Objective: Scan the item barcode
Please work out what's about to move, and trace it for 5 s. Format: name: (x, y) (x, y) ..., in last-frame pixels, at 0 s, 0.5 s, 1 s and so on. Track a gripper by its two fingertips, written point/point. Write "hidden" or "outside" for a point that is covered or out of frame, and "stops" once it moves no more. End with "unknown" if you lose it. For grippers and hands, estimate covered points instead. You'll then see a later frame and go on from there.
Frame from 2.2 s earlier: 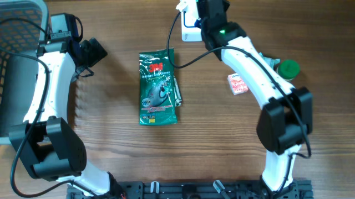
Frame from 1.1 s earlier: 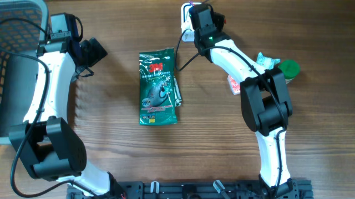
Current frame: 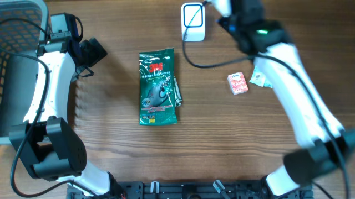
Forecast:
red stick sachet: hidden (254, 53) (250, 89) (250, 88) (250, 88) (250, 88) (250, 88) (250, 88) (251, 88) (252, 86) hidden
green 3M gloves package: (158, 87) (158, 87) (158, 87) (158, 87) (158, 87) (158, 87) (164, 79) (199, 55) (207, 67) (207, 89) (206, 93)
robot's right gripper: (238, 6)/(239, 5) (263, 72)/(263, 72) (244, 86)/(263, 85) (178, 83)/(194, 81) (169, 105)/(183, 106) (167, 108)/(178, 109) (168, 104)/(168, 104) (219, 86)/(220, 86) (227, 102)/(227, 101) (203, 122)/(212, 107) (209, 102)/(231, 91)

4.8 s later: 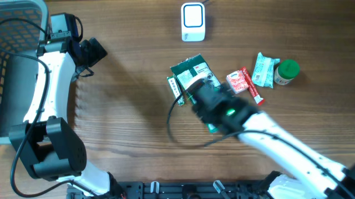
green 3M gloves package: (206, 93) (206, 93) (204, 94) (203, 95) (204, 95) (207, 85) (214, 65) (217, 53) hidden hidden (196, 1)
robot's right gripper: (203, 105)/(222, 91) (215, 104)/(237, 98) (202, 123)/(221, 122) (199, 100)/(219, 96) (201, 91)/(221, 87) (208, 93)/(212, 92) (216, 72)/(217, 71) (227, 38)/(228, 37) outside outside outside

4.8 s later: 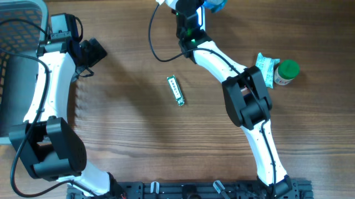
green 3M gloves package: (202, 1) (189, 0) (183, 3) (175, 6) (203, 12) (240, 60) (254, 97) stops
robot's right gripper: outside outside (171, 4)/(171, 3) (164, 11)/(164, 10) outside (242, 53)/(243, 52) (260, 83)/(275, 83) (207, 65)/(220, 64) (165, 83)/(179, 79) stops

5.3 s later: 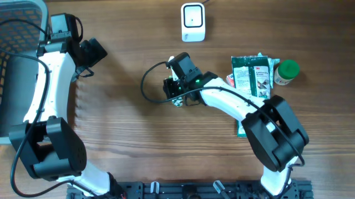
slim green and white gum pack: (175, 91) hidden (166, 93) (166, 93) (165, 93) hidden hidden hidden hidden (170, 64) (180, 37)
robot's right gripper: (164, 89)/(175, 86) (153, 96)/(164, 92) (156, 79)/(169, 76) (163, 90)/(179, 94) (157, 92)/(174, 97) (159, 95)/(175, 98) (167, 99)/(183, 97) (166, 100)/(178, 96) (167, 99)/(176, 96) (172, 92)/(174, 91) (178, 38)/(180, 38)

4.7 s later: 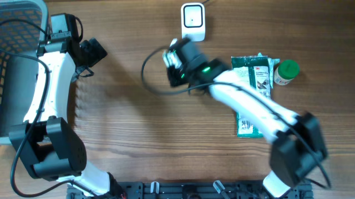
slim green and white gum pack: (170, 64) (186, 19) (190, 12) (192, 20) (204, 18) (216, 16) (221, 42) (224, 87) (224, 96) stops
robot's right gripper: (171, 72)/(173, 71) (185, 26)/(187, 26) (187, 21)/(188, 21) (188, 24)/(189, 25) (189, 22)/(190, 23) (202, 16)/(203, 17) (219, 71)/(221, 72) (220, 91)/(237, 91) (216, 60)/(240, 58) (214, 45)/(238, 42) (214, 45)/(239, 42)

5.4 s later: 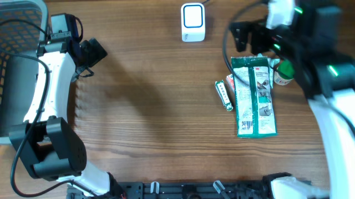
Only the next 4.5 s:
robot's left gripper: (79, 71)/(101, 54) (79, 71)/(101, 54) (79, 71)/(101, 54) (79, 71)/(101, 54) (79, 71)/(101, 54) (79, 71)/(101, 54) (79, 71)/(101, 54) (79, 71)/(101, 54) (109, 56)/(136, 44) (61, 80)/(96, 70)
robot's right gripper: (234, 26)/(267, 17) (299, 84)/(353, 66) (295, 123)/(342, 117) (282, 102)/(323, 95) (256, 98)/(286, 95) (251, 102)/(282, 98) stops

